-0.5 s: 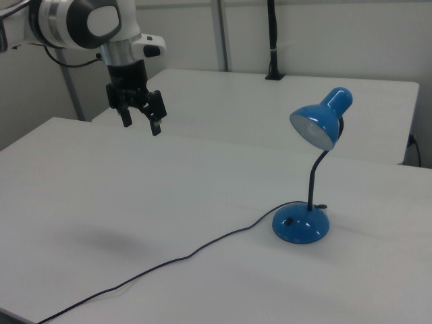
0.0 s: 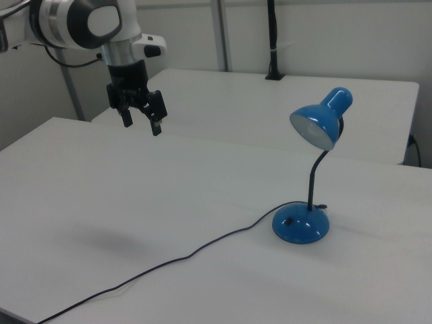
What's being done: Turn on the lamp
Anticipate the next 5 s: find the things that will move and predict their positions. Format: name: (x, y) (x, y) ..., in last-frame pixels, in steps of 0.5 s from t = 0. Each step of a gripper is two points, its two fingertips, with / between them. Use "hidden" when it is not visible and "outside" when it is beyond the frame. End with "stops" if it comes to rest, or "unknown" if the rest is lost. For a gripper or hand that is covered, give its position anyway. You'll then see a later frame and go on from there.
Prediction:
gripper: (157, 134)/(131, 127) (157, 134)/(131, 127) (157, 134)/(131, 127) (150, 136)/(141, 134) (145, 135)/(145, 135) (146, 136)/(146, 136) (160, 142)/(160, 142) (182, 161)/(182, 161) (200, 186)/(200, 185) (220, 211)/(220, 211) (253, 211)/(253, 211)

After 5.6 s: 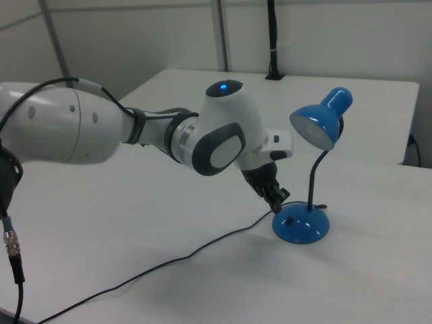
gripper: (278, 211)/(278, 211) (284, 213)/(283, 213) (288, 216)/(288, 216) (293, 217)/(293, 217) (293, 218)/(293, 218) (295, 218)/(294, 218) (276, 203)/(276, 203) (205, 169)/(205, 169) (145, 142)/(143, 142) (140, 136)/(126, 134) (147, 133)/(119, 131)

